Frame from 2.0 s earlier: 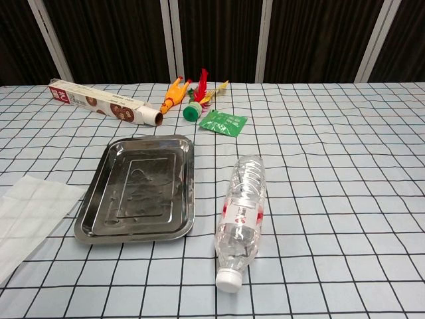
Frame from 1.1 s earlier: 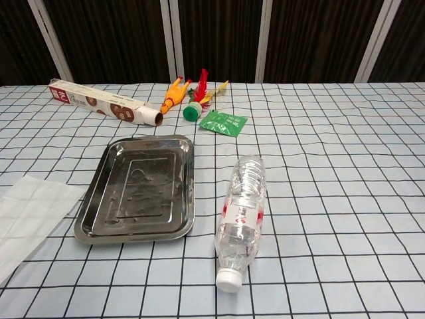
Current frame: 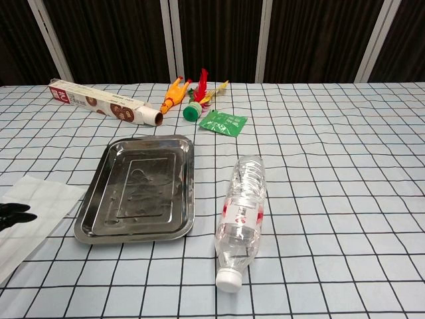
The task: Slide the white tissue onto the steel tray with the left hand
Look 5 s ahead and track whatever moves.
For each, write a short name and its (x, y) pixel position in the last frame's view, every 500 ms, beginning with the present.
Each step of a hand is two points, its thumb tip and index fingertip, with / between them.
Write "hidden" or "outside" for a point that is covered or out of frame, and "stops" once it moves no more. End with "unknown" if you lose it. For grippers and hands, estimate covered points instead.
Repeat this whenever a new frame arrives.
white tissue: (21, 222) (21, 220) (17, 217) (16, 218) (15, 219) (14, 218) (12, 220) (11, 217) (6, 211) (4, 204) (2, 197)
left robot hand: (0, 292)/(37, 217) (0, 290)/(42, 213) (0, 286)/(35, 207) (0, 286)/(33, 206) (2, 286)/(43, 204) (12, 286)/(54, 206) (20, 286)/(62, 205) (17, 278)/(54, 204) (7, 265)/(42, 194) (4, 254)/(40, 185) (1, 246)/(37, 184)

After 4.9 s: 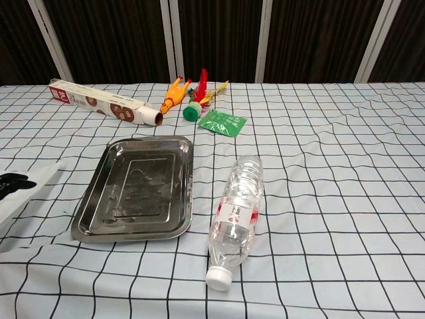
white tissue: (2, 197) (3, 197) (8, 188) (24, 187) (43, 146) (90, 132) (125, 153) (123, 165) (127, 167) (120, 183) (120, 183)
left robot hand: (0, 247)/(37, 184) (3, 243)/(39, 186) (0, 226)/(14, 199) (0, 207)/(4, 190) (1, 126)/(1, 116) (49, 99)/(51, 92) (91, 148)/(94, 142) (77, 167)/(78, 161) (85, 183)/(89, 179) (77, 216)/(108, 158) (68, 202)/(114, 174)

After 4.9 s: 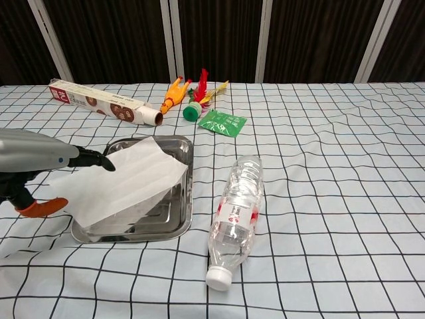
white tissue: (120, 183) (120, 183) (126, 186) (131, 189) (135, 191) (137, 189) stops
left robot hand: (68, 201)/(114, 169) (69, 207)/(116, 191) (84, 217)/(126, 197) (98, 220)/(130, 196) (110, 220)/(135, 193) (118, 214)/(137, 188) (129, 212)/(143, 186) (139, 210)/(150, 183) (132, 221)/(155, 190) (121, 234)/(154, 202) (124, 236)/(153, 202)

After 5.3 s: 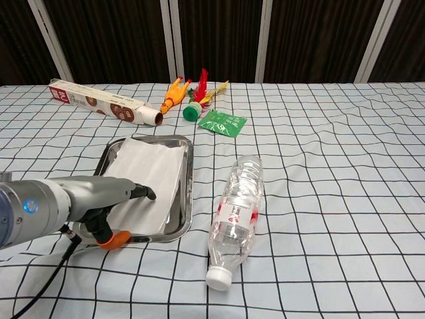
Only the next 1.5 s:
left robot hand: (130, 234)/(155, 199) (140, 231)/(159, 195) (146, 233)/(161, 196) (154, 225)/(173, 169)

